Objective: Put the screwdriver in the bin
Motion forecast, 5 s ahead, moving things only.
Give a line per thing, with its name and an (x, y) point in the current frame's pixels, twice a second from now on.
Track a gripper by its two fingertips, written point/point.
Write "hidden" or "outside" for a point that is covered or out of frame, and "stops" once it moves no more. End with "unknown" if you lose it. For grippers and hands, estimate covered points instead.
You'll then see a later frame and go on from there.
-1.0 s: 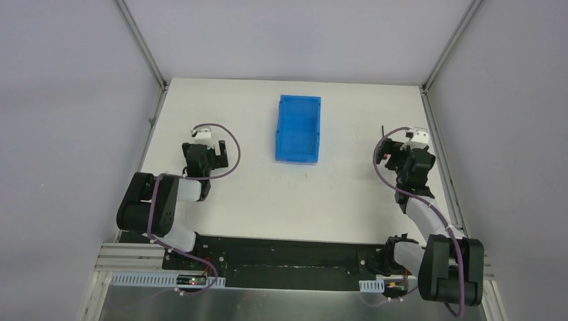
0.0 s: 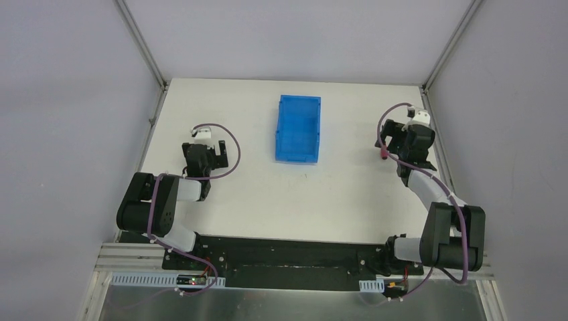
red-handled screwdriver: (383, 143) (383, 143) (383, 143) (383, 143) (383, 143) (385, 143) (387, 138) (390, 122) (377, 113) (351, 108) (328, 107)
right gripper: (377, 145)/(395, 153) (376, 136)/(396, 143) (373, 139)/(397, 146) (372, 143)/(396, 148) (375, 144)/(393, 148) (382, 145)/(388, 146) (385, 141)/(390, 142) (388, 124)/(393, 125) (374, 115)/(379, 117) (349, 111)/(353, 113) (325, 109)/(330, 112)

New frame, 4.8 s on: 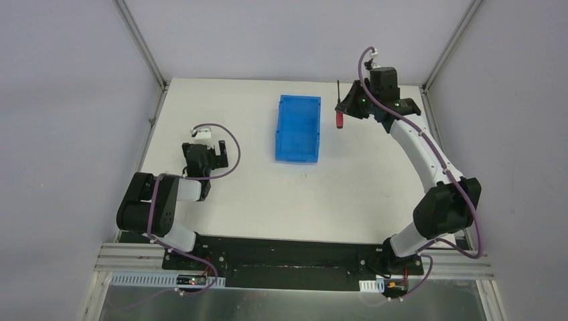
red-handled screwdriver: (339, 106) (314, 108) (307, 115) (302, 122) (299, 130) (298, 134) stops
right gripper: (336, 108)/(341, 111) (312, 110)/(317, 113) (304, 117)/(309, 120) (299, 125)/(305, 127) (296, 132)/(301, 134) (295, 136)/(301, 137) (292, 135)/(303, 137) (289, 130)/(307, 134) (290, 117)/(313, 121) (314, 106)/(336, 111) (355, 110)/(376, 117)

